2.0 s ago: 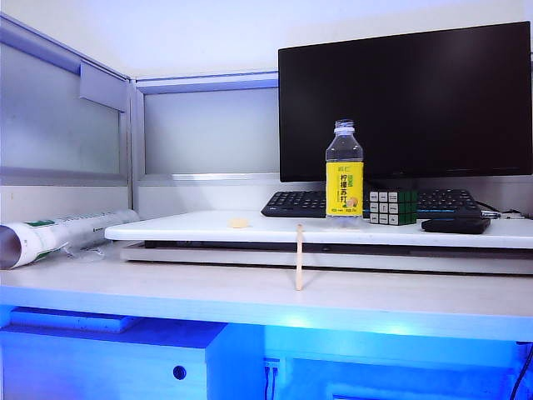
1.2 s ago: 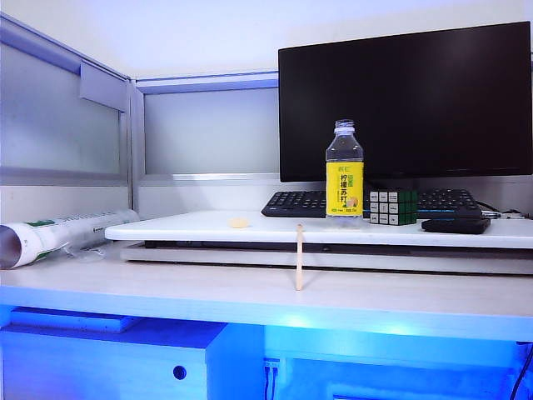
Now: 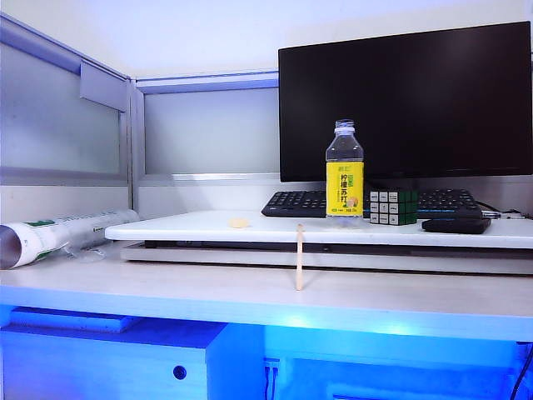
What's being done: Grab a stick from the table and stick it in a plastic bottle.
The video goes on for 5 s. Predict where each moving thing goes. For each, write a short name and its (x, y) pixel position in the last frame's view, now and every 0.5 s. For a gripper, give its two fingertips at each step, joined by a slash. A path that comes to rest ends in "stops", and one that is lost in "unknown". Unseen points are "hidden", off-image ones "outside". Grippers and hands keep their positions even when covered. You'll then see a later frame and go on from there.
wooden stick: (300, 257) (300, 257) (300, 257) (300, 257) (300, 255) (299, 241) (300, 188) (308, 95) (324, 41) (334, 67) (345, 68)
robot's right gripper: outside (386, 35)/(432, 103) (306, 162)/(345, 206) (282, 223)/(322, 263) (279, 252)/(305, 275) (287, 255)/(289, 257) (285, 213)/(286, 214) (295, 92)/(296, 93) (313, 39)/(314, 39) (324, 71)/(325, 71) (336, 70)/(338, 70)

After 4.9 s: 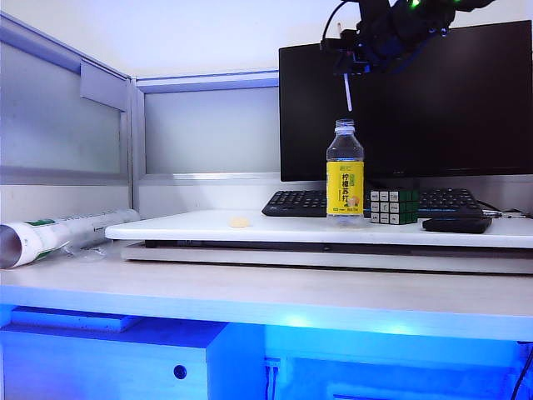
wooden stick: (345, 67) (344, 74) (343, 82) (339, 84) (341, 145) (350, 187) stops
robot's right gripper: (335, 70)/(337, 70) (336, 70)/(338, 70) (334, 84)/(335, 84) (331, 87)/(333, 87) (324, 86)/(333, 87) (350, 30)/(351, 30) outside outside outside outside outside

